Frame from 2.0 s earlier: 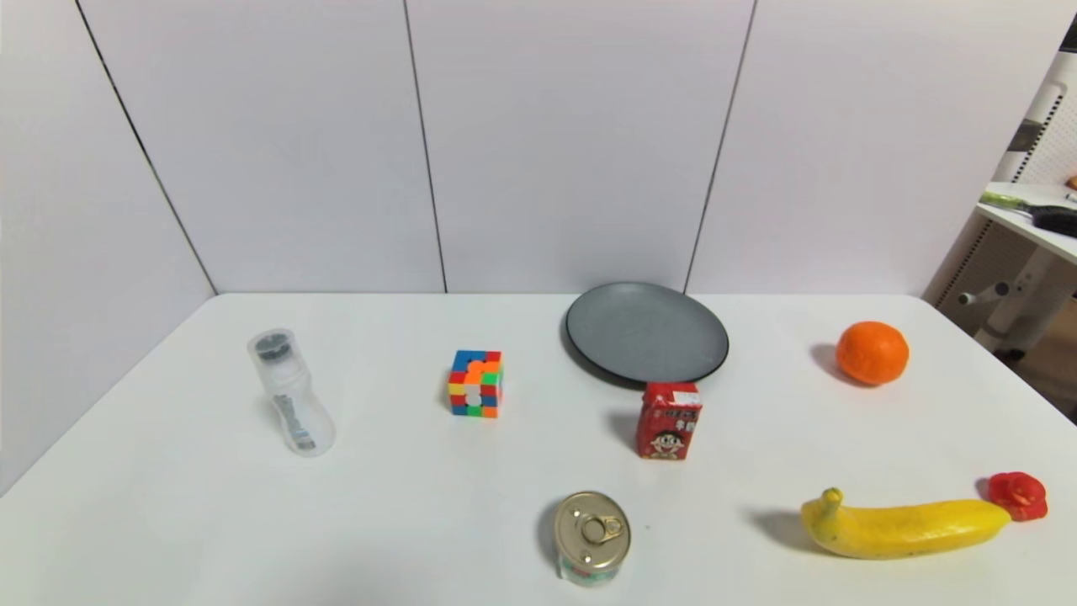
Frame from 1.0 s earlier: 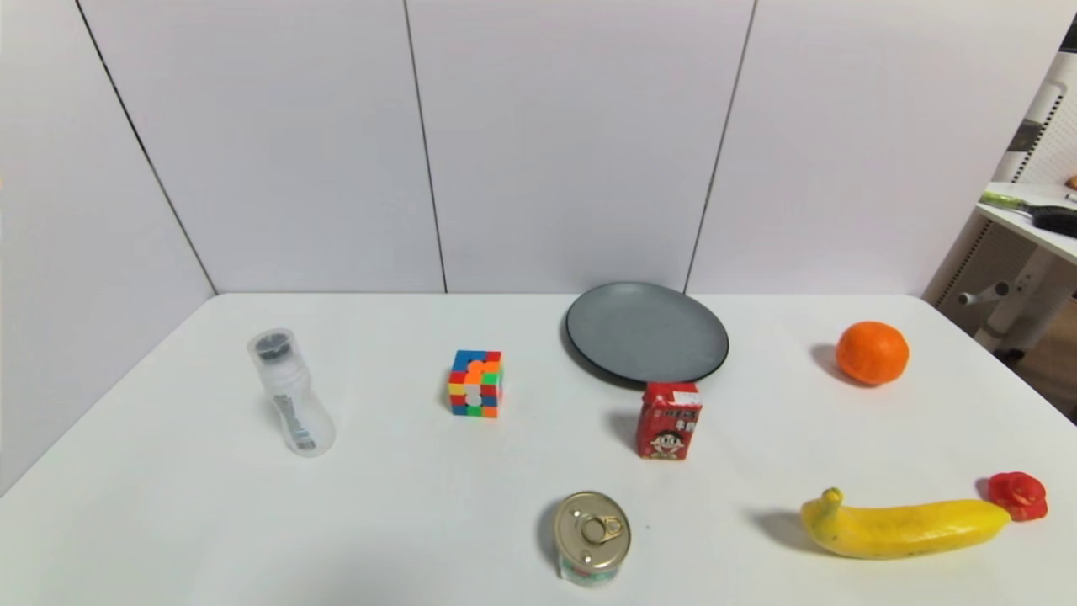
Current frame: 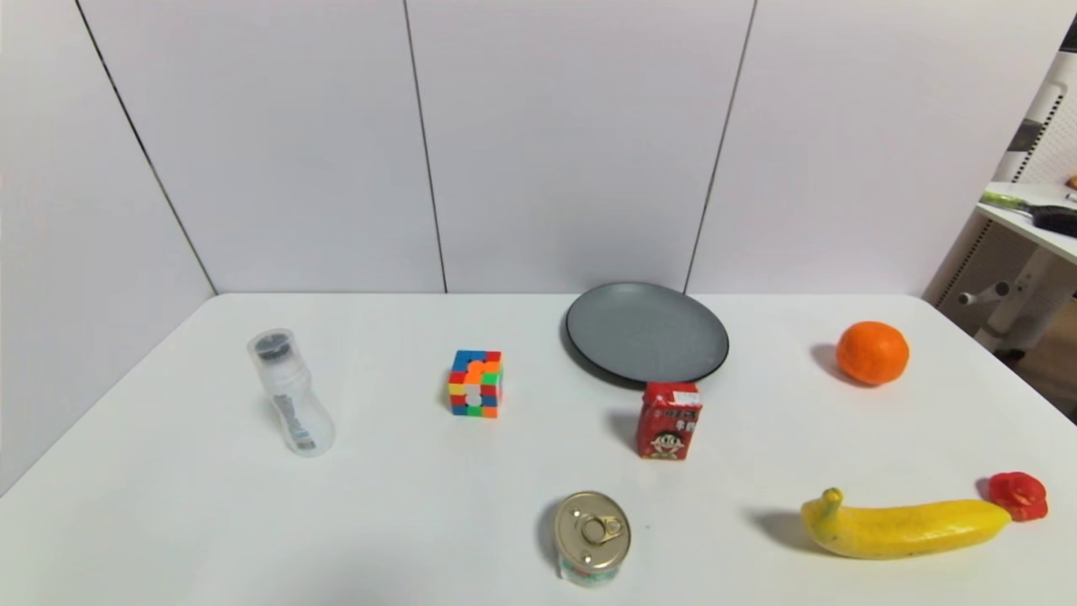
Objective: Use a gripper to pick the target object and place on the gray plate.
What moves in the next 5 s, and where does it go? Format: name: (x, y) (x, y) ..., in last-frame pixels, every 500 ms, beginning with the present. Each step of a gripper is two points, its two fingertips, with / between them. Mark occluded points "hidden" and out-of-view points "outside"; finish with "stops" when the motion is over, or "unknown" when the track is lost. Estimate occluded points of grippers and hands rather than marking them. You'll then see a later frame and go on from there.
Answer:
robot's right gripper: outside outside outside outside outside/(730, 497) (674, 594)/(664, 452) outside/(608, 474) outside/(599, 491) (605, 600)/(607, 480) (610, 604)/(611, 480) outside/(604, 484)

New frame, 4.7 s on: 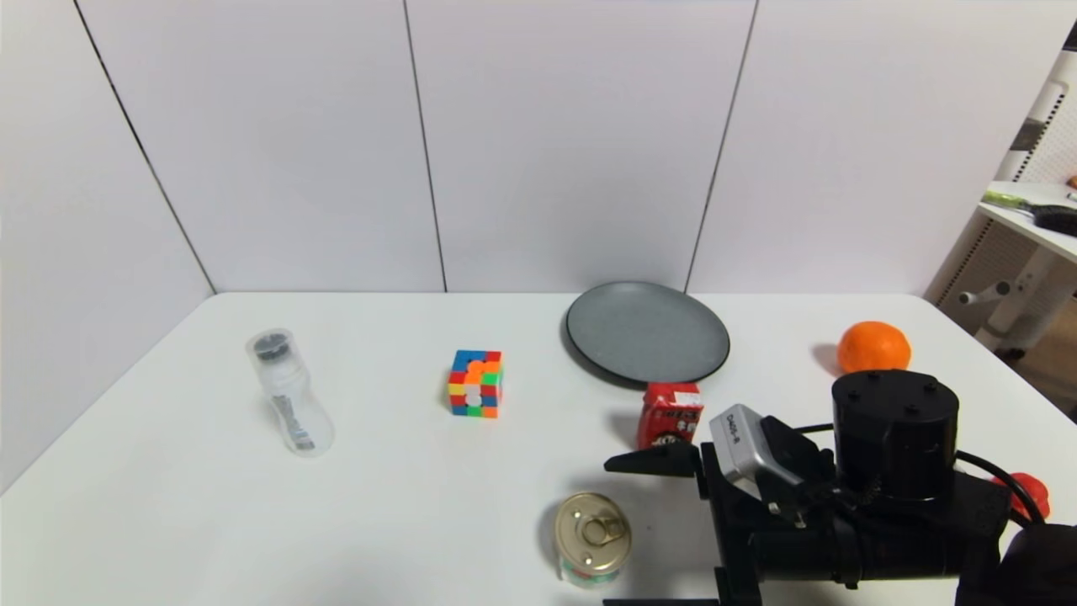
yellow banana: (900, 529) (900, 524) (900, 518) (900, 517) (883, 522) (842, 534) (835, 535) stops
robot's right gripper: (608, 602)/(610, 477) outside/(601, 485) (587, 599)/(589, 481) (583, 600)/(586, 487) (579, 600)/(582, 489) (571, 594)/(576, 487) (566, 594)/(571, 488) (563, 598)/(567, 491) (560, 597)/(564, 491) (555, 591)/(561, 488) (556, 568)/(560, 506)

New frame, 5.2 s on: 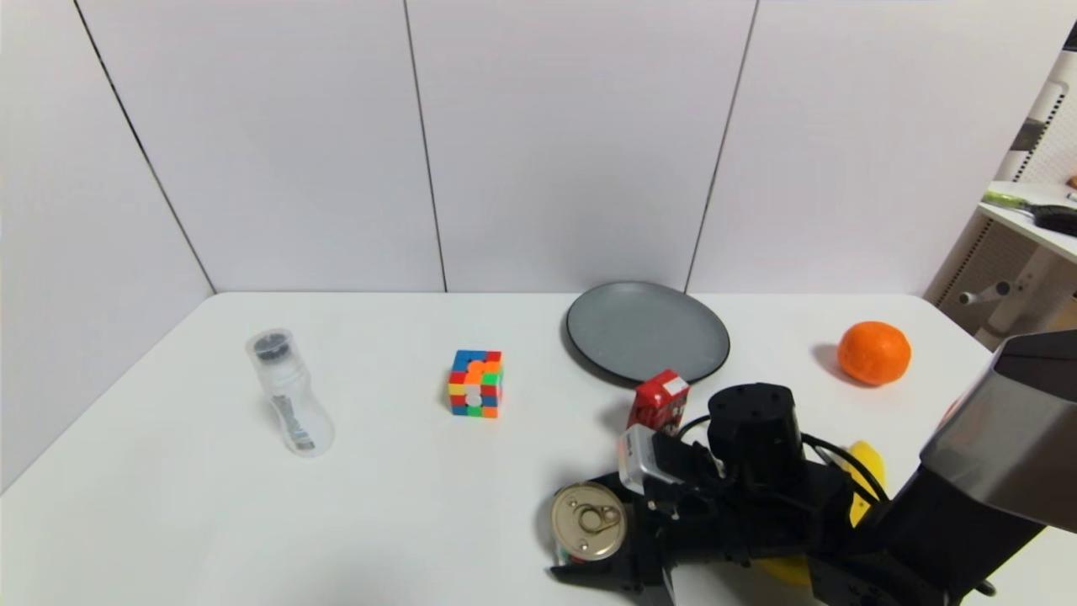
small tin can with pull tab: (589, 529) (586, 515) (587, 481) (588, 361) (618, 296) (644, 288) (648, 298) (645, 312) (643, 327) stops
robot's right gripper: (557, 568)/(560, 507) (554, 558)/(558, 497) (551, 520)/(558, 459) (546, 385)/(560, 338) (578, 320)/(594, 286) (611, 303)/(628, 279) (624, 305)/(640, 286) (620, 326)/(635, 308) (617, 338)/(633, 319) stops

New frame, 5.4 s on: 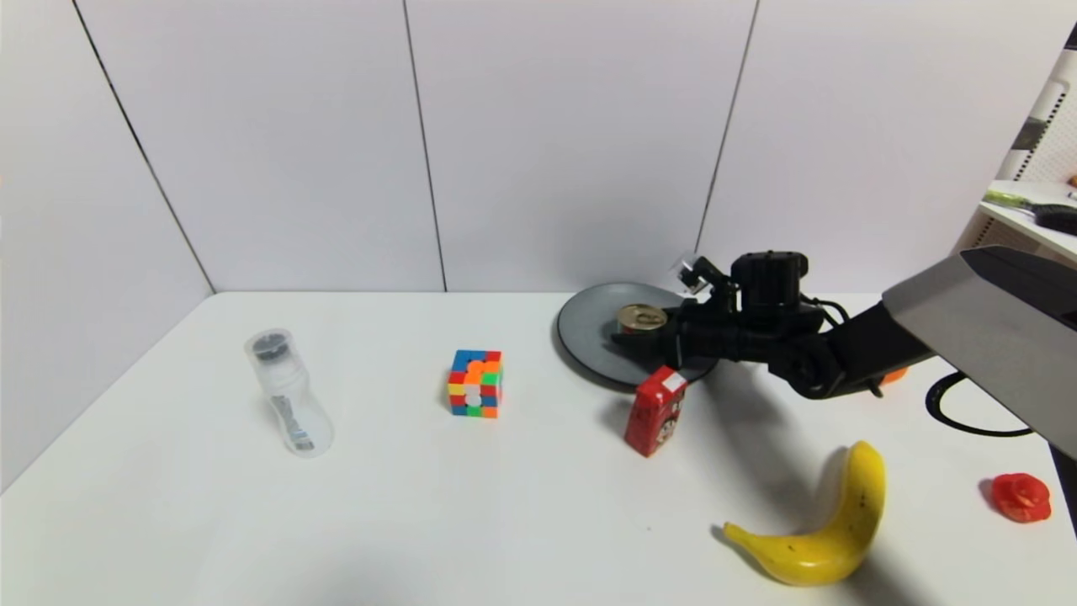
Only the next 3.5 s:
robot's right gripper: (615, 339)/(630, 320) (616, 341)/(631, 322) (612, 342)/(634, 315) (653, 319)/(679, 290) (811, 301)/(844, 260) (986, 463)/(1043, 383) (1055, 572)/outside outside

